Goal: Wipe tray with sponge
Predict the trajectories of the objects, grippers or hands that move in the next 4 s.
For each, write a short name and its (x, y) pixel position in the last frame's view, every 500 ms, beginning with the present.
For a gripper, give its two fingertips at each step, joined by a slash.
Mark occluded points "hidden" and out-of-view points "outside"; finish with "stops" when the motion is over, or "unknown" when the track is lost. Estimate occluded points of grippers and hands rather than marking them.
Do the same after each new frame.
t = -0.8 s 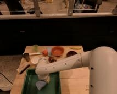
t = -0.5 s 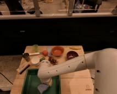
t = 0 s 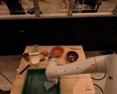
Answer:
blue sponge: (49, 85) (44, 80) (43, 88) (49, 88) (48, 80) (43, 84) (47, 84) (50, 84) (50, 82)
robot's right gripper: (52, 82)/(51, 82) (47, 78)/(46, 77) (46, 85)/(45, 85) (52, 85)/(51, 84) (50, 78)/(49, 77) (46, 83)/(45, 82) (50, 85)/(49, 85) (53, 80)/(52, 79) (53, 79)/(52, 79)

